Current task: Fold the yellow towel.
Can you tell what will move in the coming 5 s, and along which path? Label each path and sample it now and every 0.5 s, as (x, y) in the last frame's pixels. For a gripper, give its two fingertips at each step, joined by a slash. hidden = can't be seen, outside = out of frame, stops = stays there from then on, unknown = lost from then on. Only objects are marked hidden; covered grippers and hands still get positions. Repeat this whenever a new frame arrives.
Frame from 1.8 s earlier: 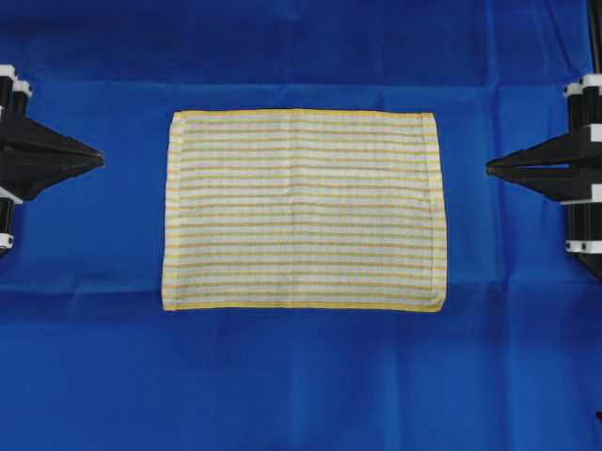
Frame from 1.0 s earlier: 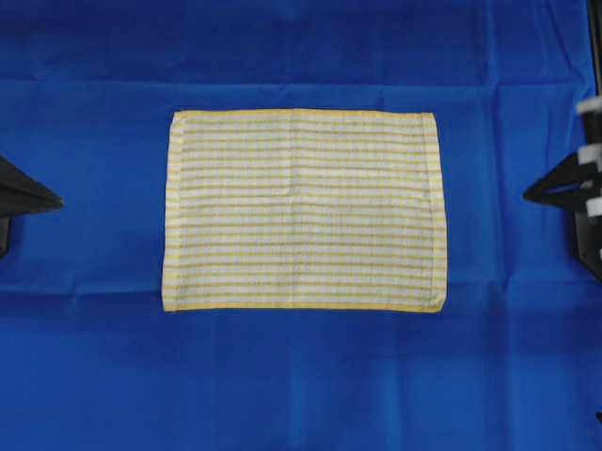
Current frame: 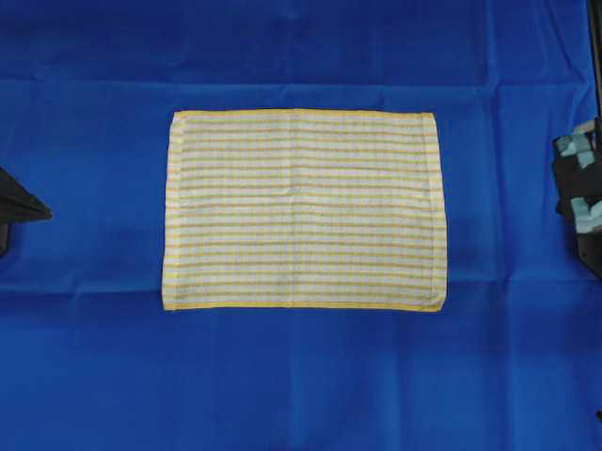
robot's right gripper: (561, 203)/(560, 195) (596, 203)/(596, 196) outside stops

